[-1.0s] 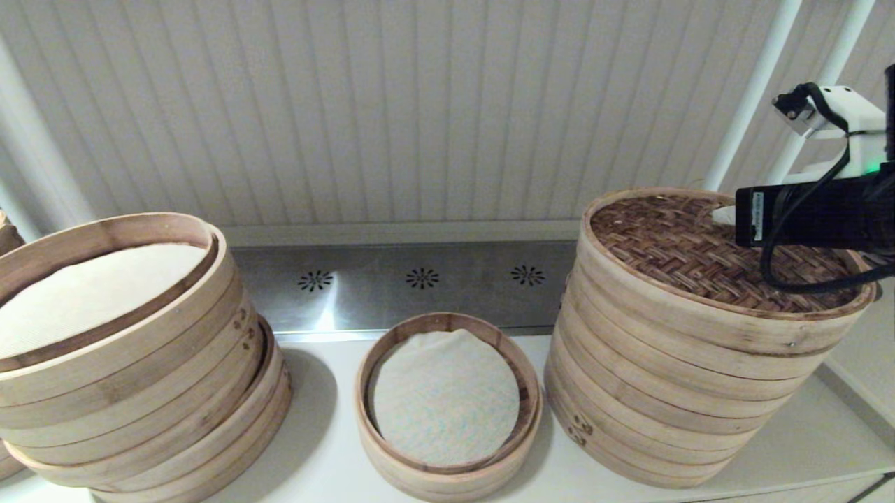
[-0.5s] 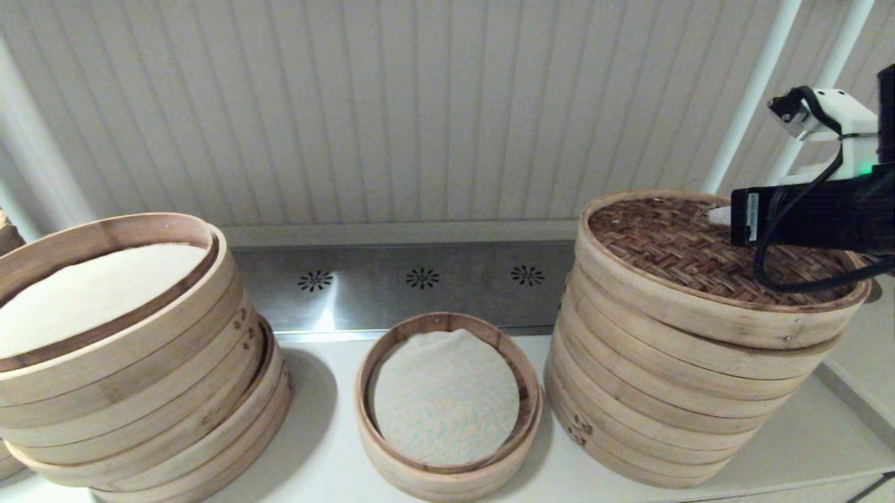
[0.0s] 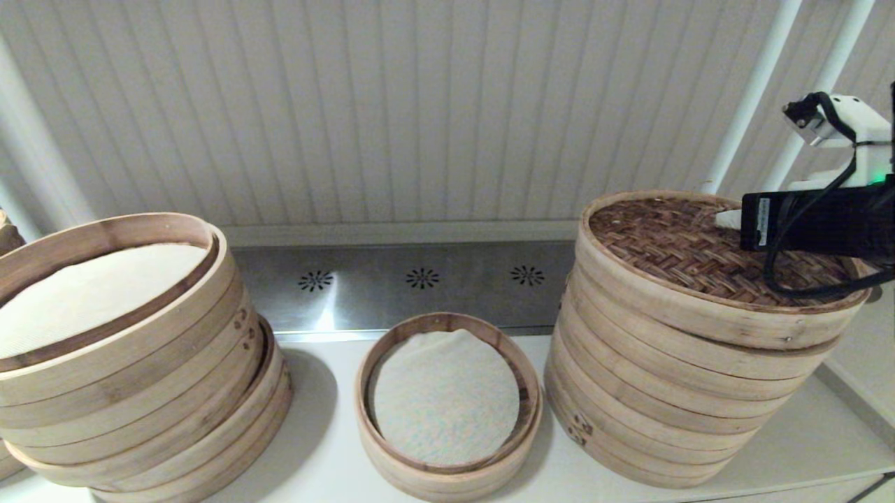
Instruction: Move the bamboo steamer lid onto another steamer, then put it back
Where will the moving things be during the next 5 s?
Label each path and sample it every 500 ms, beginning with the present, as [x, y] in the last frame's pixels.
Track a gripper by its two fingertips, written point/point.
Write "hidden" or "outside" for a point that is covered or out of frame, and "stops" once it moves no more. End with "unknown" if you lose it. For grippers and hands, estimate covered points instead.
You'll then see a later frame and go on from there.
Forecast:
robot's right gripper: [728, 231]/[731, 231] [734, 227]/[737, 227] [736, 223]/[739, 223] [729, 227]/[731, 227] [715, 226]/[746, 224] [780, 180]/[848, 179] outside outside outside outside outside

